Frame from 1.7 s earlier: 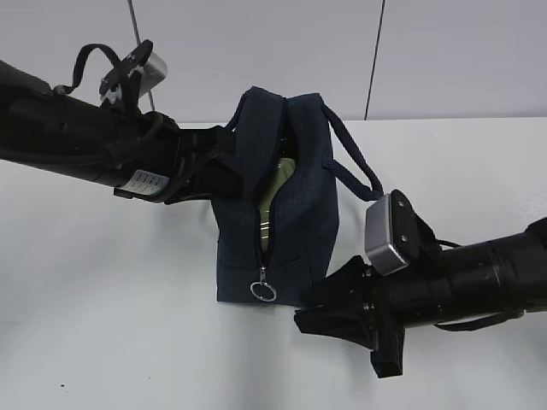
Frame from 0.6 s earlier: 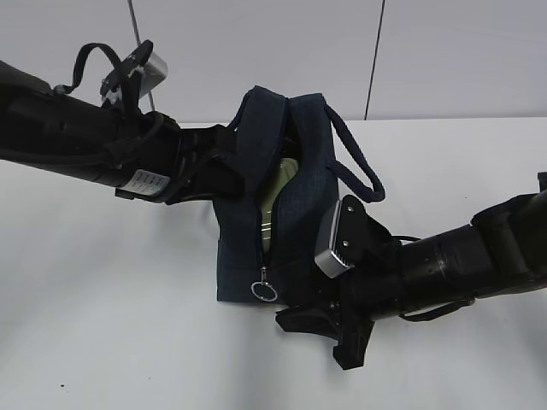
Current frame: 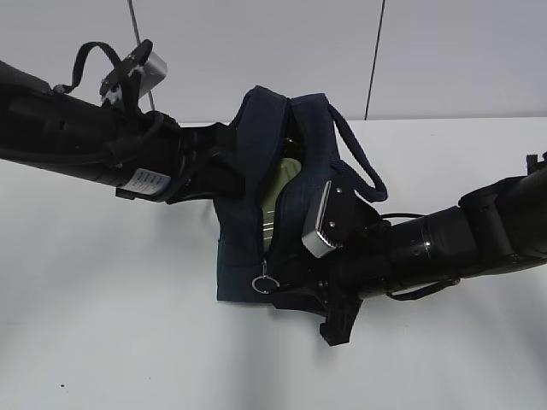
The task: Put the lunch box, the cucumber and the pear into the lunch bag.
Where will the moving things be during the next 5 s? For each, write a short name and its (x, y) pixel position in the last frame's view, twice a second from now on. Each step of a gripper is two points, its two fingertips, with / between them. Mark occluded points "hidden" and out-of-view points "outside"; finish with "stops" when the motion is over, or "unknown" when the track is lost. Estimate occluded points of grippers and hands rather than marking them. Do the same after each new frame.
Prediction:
navy lunch bag: (278, 197) (279, 197) (279, 196) (279, 196) (277, 196) (274, 195) (272, 194) (269, 193) (267, 191) stops
robot's left gripper: (243, 189)/(243, 189) (245, 187)/(245, 187) (246, 188)/(246, 188) (246, 188)/(246, 188) (241, 191)/(251, 186) (228, 209)/(252, 204) (225, 225)/(248, 223) (217, 242)/(240, 244) (222, 224)/(245, 226) (233, 221)/(234, 221) (228, 227)/(229, 227)
robot's right gripper: (272, 298)/(277, 280) (268, 315)/(273, 297) (262, 293)/(265, 284) (266, 298)/(266, 297) (272, 280)/(273, 279) (278, 243)/(278, 242) (277, 214)/(277, 214) (275, 193)/(275, 193) (264, 189)/(264, 188) (262, 176)/(262, 176) (265, 161)/(266, 161)

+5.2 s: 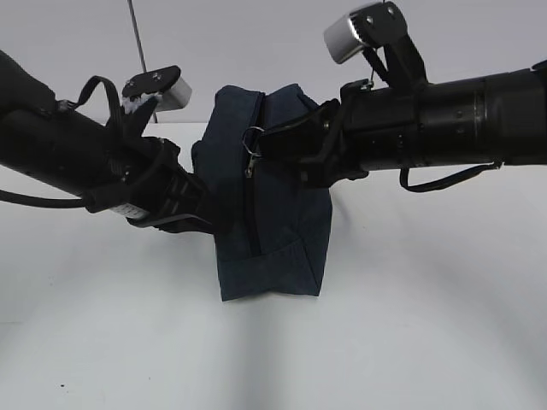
navy lunch bag: (265, 191) (262, 195) (261, 199) (265, 214) (267, 227) (266, 230) (266, 231) (266, 231) (264, 231) (257, 229) (253, 228)
robot's left gripper: (227, 227)/(228, 227) (224, 234)/(225, 235) (220, 243)/(221, 243) (220, 262)/(220, 263) (218, 286)/(218, 286) (212, 292)/(222, 298) (197, 219)/(222, 236) (206, 129)/(239, 139) (213, 120)/(248, 125) (223, 140)/(232, 140) (224, 139)/(227, 139)
robot's right gripper: (265, 142)/(265, 141) (256, 123)/(256, 123) (252, 100)/(252, 99) (302, 78)/(302, 78) (299, 78)/(299, 78) (296, 85)/(297, 85) (294, 88)/(295, 88) stops

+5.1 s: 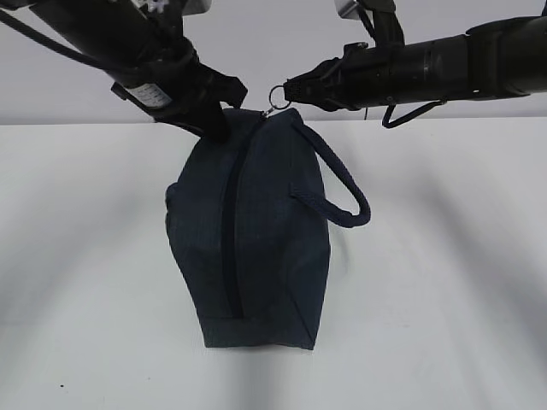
navy lunch bag: (253, 228) (254, 224) (253, 219) (250, 215) (249, 216) (250, 220) (249, 223) (250, 224) stops
robot's left gripper: (222, 136)/(225, 136) (231, 126)/(234, 126) (242, 118)/(244, 118) (244, 116)/(247, 116) (241, 120)/(243, 120) (245, 124)/(247, 124) (244, 128)/(246, 128) (246, 127)/(248, 128) (253, 128)/(255, 128) stops
robot's right gripper: (291, 90)/(292, 90) (299, 88)/(300, 88) (302, 97)/(302, 97) (310, 100)/(310, 99) (323, 94)/(331, 96) (322, 123)/(332, 116) (327, 129)/(334, 117) (310, 133)/(316, 118) (290, 124)/(297, 107) (291, 114)/(292, 113) (302, 106)/(303, 106)

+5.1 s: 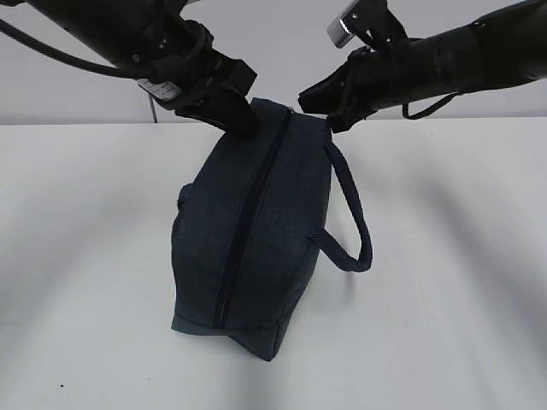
navy lunch bag: (252, 227) (251, 228) (249, 229) (251, 230) (254, 231) (254, 231) (257, 236) (261, 232) (264, 222) (268, 211) (270, 206)
robot's left gripper: (253, 130)/(255, 130) (251, 131)/(253, 131) (250, 130)/(252, 130) (257, 135)/(259, 135) (259, 135)/(261, 135) (259, 134)/(261, 134) (267, 141)/(269, 141) (266, 128)/(268, 128) (273, 113)/(275, 113) (265, 101)/(277, 101) (227, 94)/(246, 99)
robot's right gripper: (303, 104)/(303, 104) (319, 140)/(323, 128) (307, 141)/(316, 119) (295, 124)/(304, 105) (286, 120)/(288, 116) (292, 122)/(292, 121) (302, 125)/(302, 125) (301, 151)/(302, 151) (312, 138)/(317, 132) (323, 77)/(346, 61) (345, 102)/(368, 89)

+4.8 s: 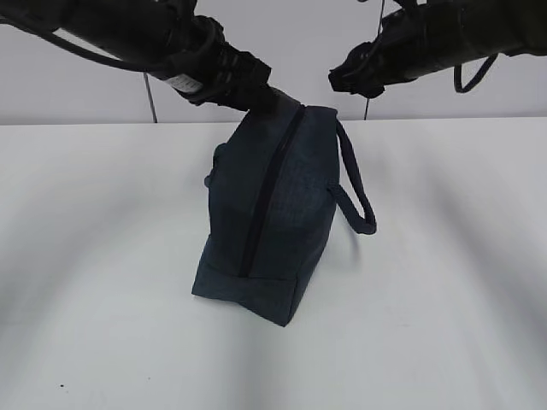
robot's left gripper: (255, 104)/(274, 105) (178, 88)/(200, 92) (124, 116)/(157, 123) (66, 90)/(107, 100) outside outside stops
robot's right gripper: (333, 83)/(357, 67) (376, 111)/(402, 99) (410, 142)/(438, 130) (462, 135)/(496, 122) outside outside stops

